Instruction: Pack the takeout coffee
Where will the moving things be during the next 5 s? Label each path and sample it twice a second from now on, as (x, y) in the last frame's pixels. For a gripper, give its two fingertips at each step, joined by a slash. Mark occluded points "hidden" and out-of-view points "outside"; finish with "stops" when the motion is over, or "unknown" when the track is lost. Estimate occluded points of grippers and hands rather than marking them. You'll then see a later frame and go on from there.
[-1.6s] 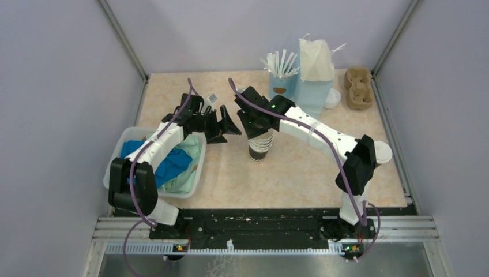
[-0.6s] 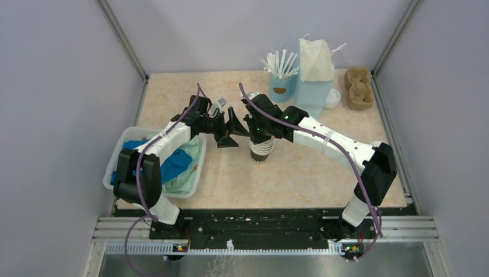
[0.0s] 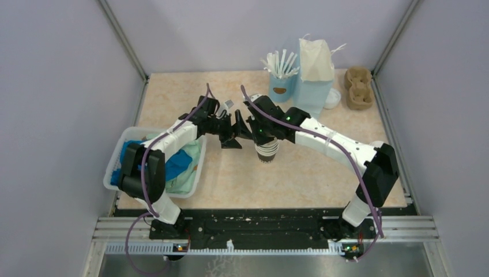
stack of paper cups: (267, 147) (268, 147) (269, 146) (266, 132) (255, 109) (236, 84) (237, 82) (234, 81) stops
dark paper coffee cup: (267, 140) (280, 131) (294, 123) (299, 134) (298, 147) (281, 147) (275, 153) stops
robot's left gripper: (242, 147)/(254, 139) (242, 144)/(256, 138) (246, 134)/(261, 128) (260, 131)/(265, 132) (244, 96)/(244, 96) (225, 78)/(225, 78) (220, 80)/(238, 79) (211, 90)/(232, 88) (241, 135)/(260, 135) (247, 138)/(265, 139) (249, 137)/(267, 139)
robot's right gripper: (255, 140)/(255, 140) (255, 134)/(255, 134) (279, 112)/(279, 112) (317, 138)/(317, 138) (291, 142)/(292, 142) (272, 145)/(272, 145) (267, 162)/(269, 160) (296, 128)/(316, 124) (347, 114)/(353, 119) (343, 95)/(349, 98) (341, 97)/(345, 99)

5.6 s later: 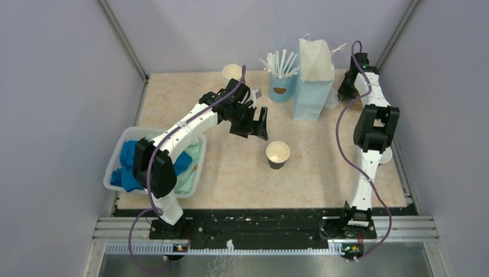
white plastic cup lid: (330, 98) (329, 98) (329, 102) (329, 107) (329, 111) (328, 112) (327, 114) (327, 116) (316, 129) (297, 147) (285, 149)
robot's left gripper: (249, 137)/(267, 139) (248, 137)/(267, 138) (248, 137)/(266, 138) (247, 137)/(265, 138) (246, 136)/(264, 137) (246, 136)/(264, 137) (243, 136)/(262, 137) (241, 136)/(261, 136) (254, 132)/(272, 129) (273, 133)/(290, 134) (268, 138)/(274, 139)
robot's right gripper: (339, 100)/(340, 101) (338, 99)/(339, 99) (339, 99)/(339, 99) (342, 99)/(342, 99) (334, 107)/(341, 110) (334, 114)/(337, 115) (334, 119)/(336, 120) (335, 115)/(336, 116) (353, 123)/(353, 123) (308, 146)/(308, 146) (299, 146)/(299, 146)

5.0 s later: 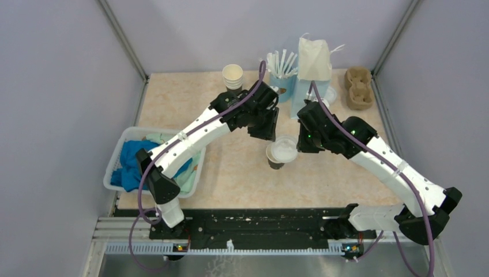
white plastic cup lid: (284, 149) (281, 146) (272, 125) (262, 96) (257, 96) (254, 96) (259, 104) (272, 127) (275, 139) (278, 151) (278, 152)
robot's left gripper: (268, 138)/(274, 139) (273, 142)/(273, 142) (258, 124)/(258, 124) (257, 98)/(257, 98) (255, 99)/(255, 99) (255, 101)/(255, 101) (256, 112)/(251, 103) (235, 136)/(241, 124) (234, 148)/(241, 137) (233, 150)/(241, 140) (233, 151)/(241, 141)
robot's right gripper: (299, 145)/(299, 145) (297, 144)/(297, 144) (279, 132)/(299, 129) (256, 100)/(263, 102) (257, 90)/(258, 94) (256, 90)/(257, 94) (258, 92)/(260, 97) (276, 129)/(290, 132) (270, 150)/(288, 148) stops

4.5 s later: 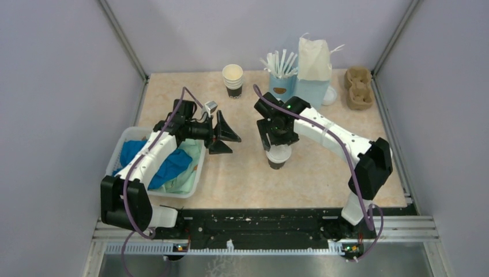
robot's left gripper: (233, 150)/(241, 140) (233, 151)/(241, 141) (233, 152)/(241, 141) (238, 153)/(248, 143) (259, 155)/(267, 150) (267, 154)/(273, 151) (269, 153)/(274, 150) (270, 154)/(274, 152) (265, 154)/(277, 147) (263, 151)/(268, 149) (264, 153)/(269, 151)
robot's right gripper: (269, 149)/(287, 144) (269, 150)/(287, 145) (269, 151)/(286, 145) (264, 140)/(287, 135) (283, 150)/(297, 153) (283, 146)/(290, 148) (283, 146)/(291, 150) (286, 153)/(292, 157) (292, 143)/(300, 150) (294, 149)/(298, 152) (293, 151)/(296, 153)

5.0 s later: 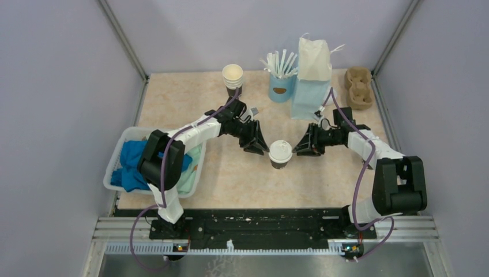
robot's left gripper: (264, 153)/(269, 151) (265, 155)/(270, 152) (266, 156)/(270, 154) (258, 155)/(269, 151) (268, 142)/(278, 139) (271, 157)/(276, 155) (264, 153)/(273, 149) (264, 147)/(269, 144) (267, 148)/(272, 146) stops
robot's right gripper: (293, 151)/(296, 154) (293, 151)/(295, 153) (293, 152)/(296, 155) (297, 140)/(305, 144) (288, 156)/(292, 160) (287, 145)/(291, 148) (289, 143)/(299, 149) (292, 157)/(296, 160) stops

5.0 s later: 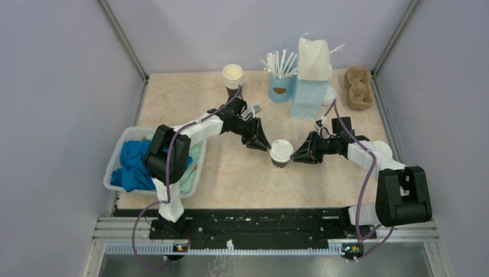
dark paper coffee cup: (281, 154) (280, 153) (280, 154) (281, 154) (284, 152) (334, 143) (350, 140) stops
white plastic cup lid: (281, 150) (280, 150) (280, 150) (281, 150) (285, 149) (335, 139) (351, 136) stops
robot's left gripper: (267, 151)/(270, 149) (266, 151)/(270, 150) (258, 150)/(268, 147) (235, 152)/(251, 147) (233, 153)/(249, 149) (237, 145)/(252, 141) (238, 123)/(254, 121) (231, 121)/(247, 118) (232, 121)/(247, 118) (229, 132)/(245, 129) (229, 132)/(244, 129)
robot's right gripper: (292, 158)/(294, 161) (292, 154)/(298, 158) (284, 143)/(303, 143) (271, 152)/(290, 141) (275, 151)/(291, 142) (334, 135)/(353, 138) (341, 129)/(364, 136) (348, 102)/(373, 111) (357, 85)/(369, 95) (351, 86)/(358, 93) (349, 88)/(355, 93)

